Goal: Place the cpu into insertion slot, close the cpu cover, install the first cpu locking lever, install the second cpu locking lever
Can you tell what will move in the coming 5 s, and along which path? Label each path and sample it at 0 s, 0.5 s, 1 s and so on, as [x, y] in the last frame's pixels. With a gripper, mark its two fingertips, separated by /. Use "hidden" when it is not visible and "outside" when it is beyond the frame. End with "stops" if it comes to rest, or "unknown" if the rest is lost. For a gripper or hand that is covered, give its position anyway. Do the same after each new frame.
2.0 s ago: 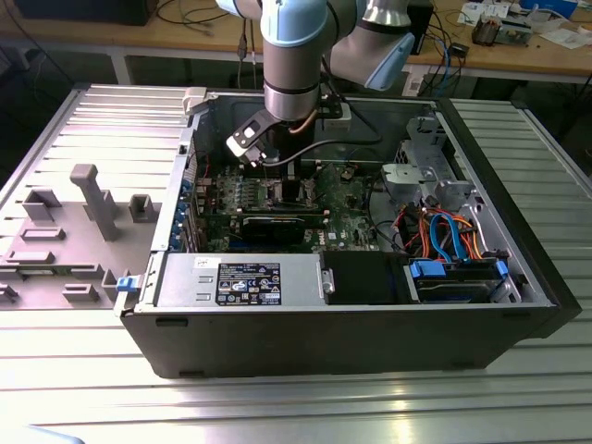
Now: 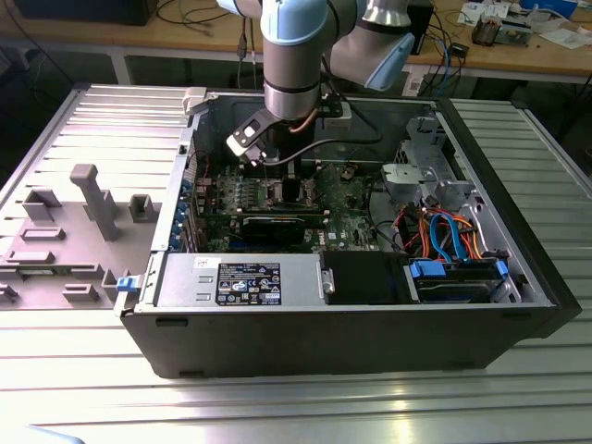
gripper: [289, 204]/[288, 183] [290, 200]/[288, 179] [290, 194]/[289, 174] [290, 193]/[289, 173] [290, 187]/[289, 181] [289, 184]/[289, 184] [289, 184]/[289, 184] [289, 184]/[289, 184] [289, 184]/[289, 184] [290, 180]/[290, 180] [290, 173]/[290, 173]

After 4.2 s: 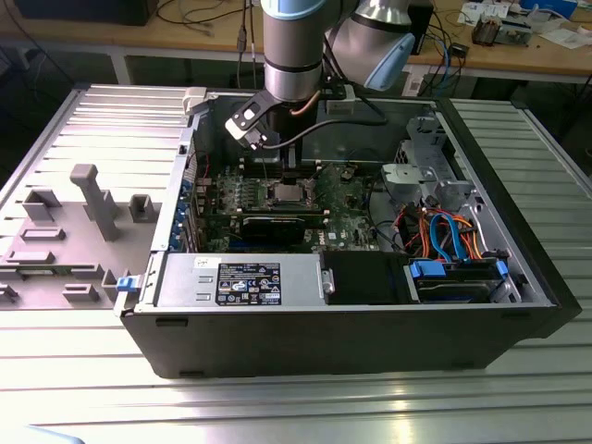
gripper: [290, 184]/[290, 183] [290, 177]/[290, 177] [291, 172]/[291, 172] [291, 172]/[291, 172] [291, 172]/[291, 172] [291, 171]/[291, 171] [291, 167]/[291, 167] [291, 164]/[291, 164] [291, 161]/[291, 161] stops

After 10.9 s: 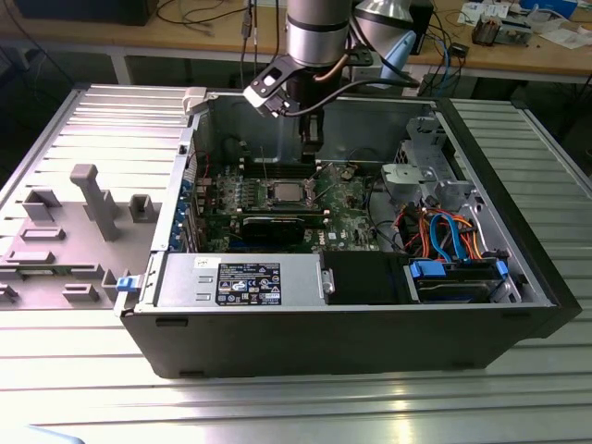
gripper: [307, 162]/[307, 161] [308, 162]/[308, 161] [309, 162]/[309, 161] [310, 162]/[310, 161] [313, 162]/[313, 162] [314, 161]/[314, 161] [317, 161]/[317, 161] [321, 161]/[321, 161] stops

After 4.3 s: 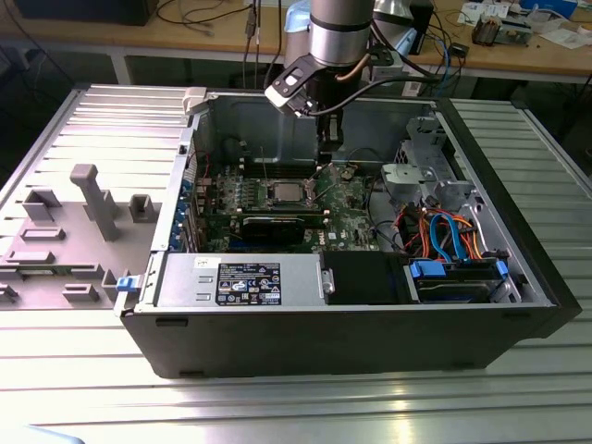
gripper: [323, 161]/[323, 161] [324, 161]/[324, 161] [325, 161]/[325, 161] [326, 161]/[326, 161] [326, 161]/[326, 161] [326, 161]/[326, 161] [326, 161]/[326, 161] [326, 161]/[326, 161] [330, 163]/[330, 163] [335, 163]/[335, 163] [336, 164]/[336, 163]

